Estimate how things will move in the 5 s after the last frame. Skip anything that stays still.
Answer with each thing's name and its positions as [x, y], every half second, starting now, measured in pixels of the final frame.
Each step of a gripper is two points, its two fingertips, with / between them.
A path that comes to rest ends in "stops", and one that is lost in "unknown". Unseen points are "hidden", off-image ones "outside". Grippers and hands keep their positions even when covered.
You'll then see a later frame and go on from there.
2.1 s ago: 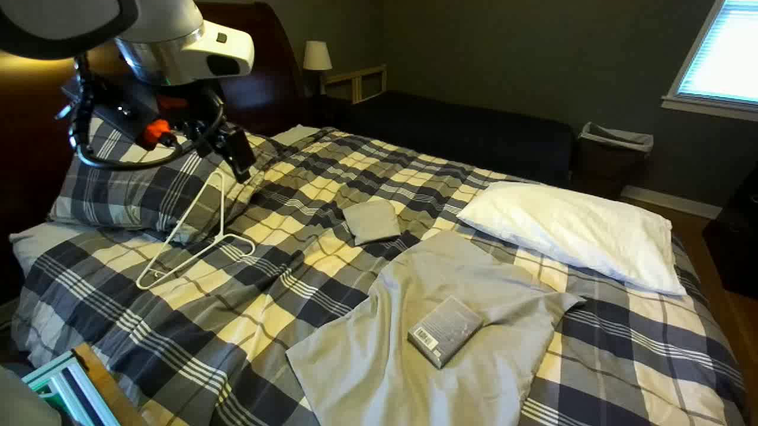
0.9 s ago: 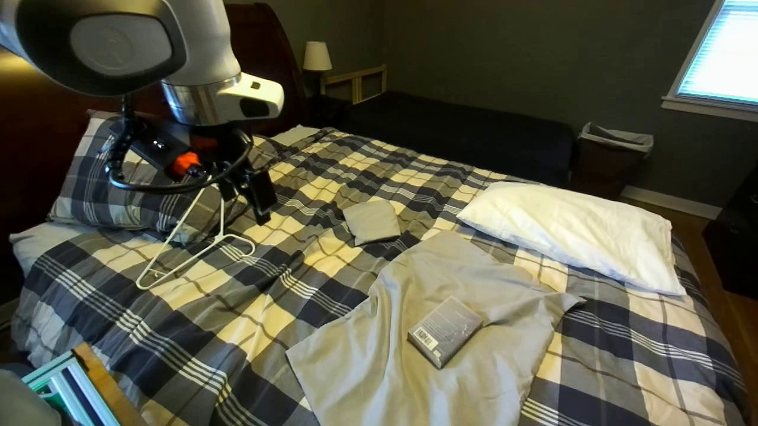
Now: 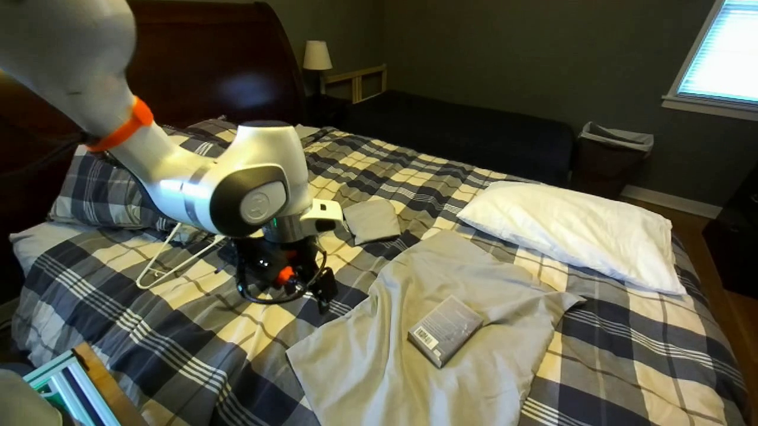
gripper: [325, 309]/[293, 293] [307, 336]/[280, 314] [308, 341]/[278, 325] [306, 351]/[274, 339] [309, 360]/[279, 352] [310, 355]/[289, 351] [302, 349]/[300, 349] [316, 336]/[316, 336] [310, 335]/[310, 335] [305, 333]/[305, 333] [306, 312]/[306, 312]

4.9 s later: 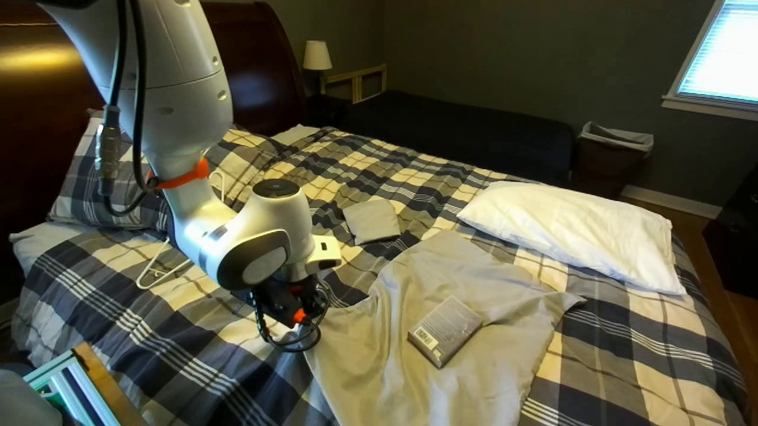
gray pillowcase: [431, 342] [433, 341] [446, 337] [465, 335] [469, 335] [473, 334] stops
gripper: [308, 320]/[306, 318] [317, 303]/[316, 302] [360, 287]/[359, 287] [420, 261]/[419, 260] [437, 258]/[436, 258] [459, 257]/[458, 256] [495, 250]/[495, 249] [513, 254]/[512, 253] [525, 259]/[518, 244] [534, 252]/[516, 221] [555, 297]/[531, 261]

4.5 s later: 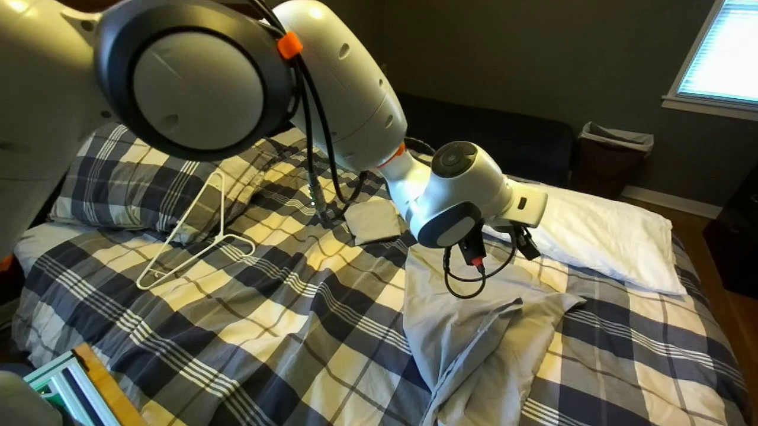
gripper: [534, 251]/[516, 221] [557, 302]/[533, 266] [550, 352]/[528, 311] [562, 408]/[543, 359] outside/[532, 380] outside outside outside outside outside outside

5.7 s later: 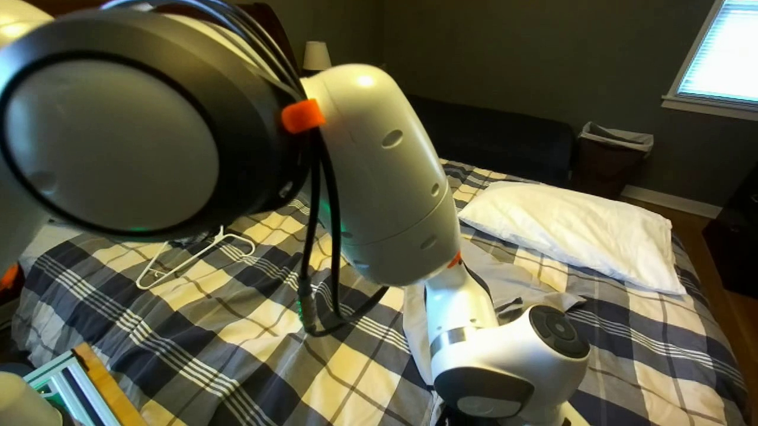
gray pillowcase: [476, 335] [476, 327] [476, 309] [476, 291] [474, 302] stops
gripper: outside [488, 388]/[488, 387] [470, 310]/[469, 309] [449, 232]/[449, 232] [454, 248]/[446, 237] [474, 262]/[454, 234] [503, 291]/[480, 258] [504, 326]/[478, 289] [498, 368]/[469, 328] [472, 372]/[449, 331] [468, 386]/[453, 343]

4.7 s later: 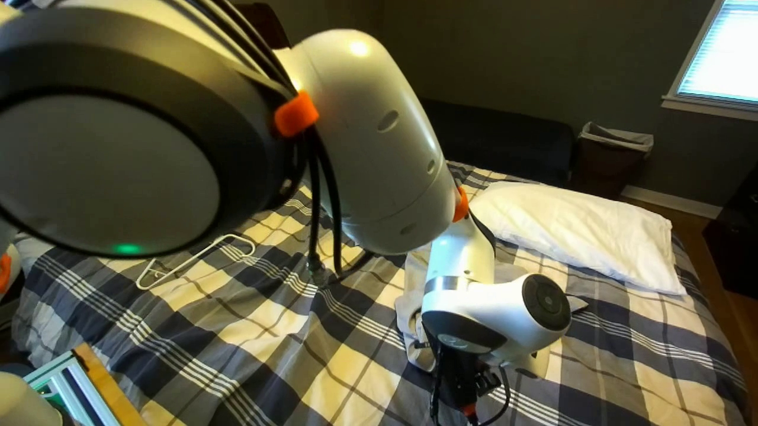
gray pillowcase: [474, 305] [474, 305] [474, 305] [474, 304] [472, 301] [450, 300] [393, 306] [374, 322] stops
gripper: [469, 380]/[450, 338] [459, 377]/[448, 335] [450, 375]/[441, 336] [441, 360]/[432, 324] [435, 338]/[429, 321] [406, 331]/[400, 318] [332, 330]/[324, 318] [346, 329]/[321, 305] [437, 305]/[401, 279] [488, 317]/[451, 292] [494, 318]/[455, 298]

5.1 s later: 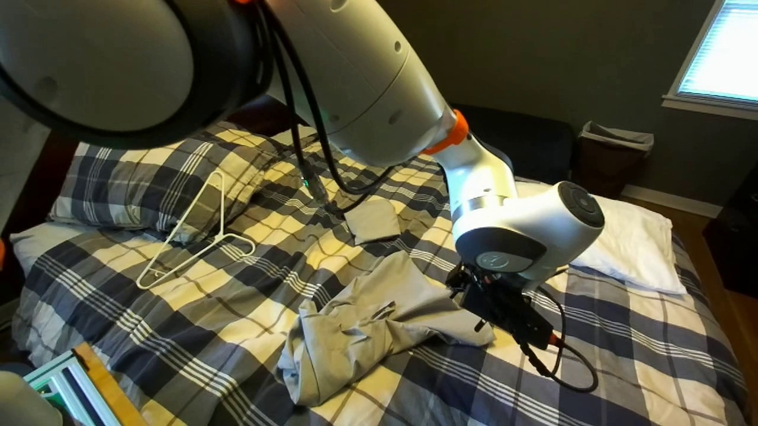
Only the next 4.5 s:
gray pillowcase: [372, 325] [372, 325] [372, 325] [372, 325] [372, 325] [372, 325] [368, 325] [359, 326] [353, 328] [349, 329]
gripper: [492, 319]/[454, 299] [501, 333]/[463, 315] [521, 326]/[481, 316] [503, 323]/[469, 319] [497, 329]/[468, 324] [477, 333]/[467, 330] [456, 320]/[456, 320] [410, 301]/[410, 301] [369, 296]/[369, 296] [358, 299]/[357, 299]

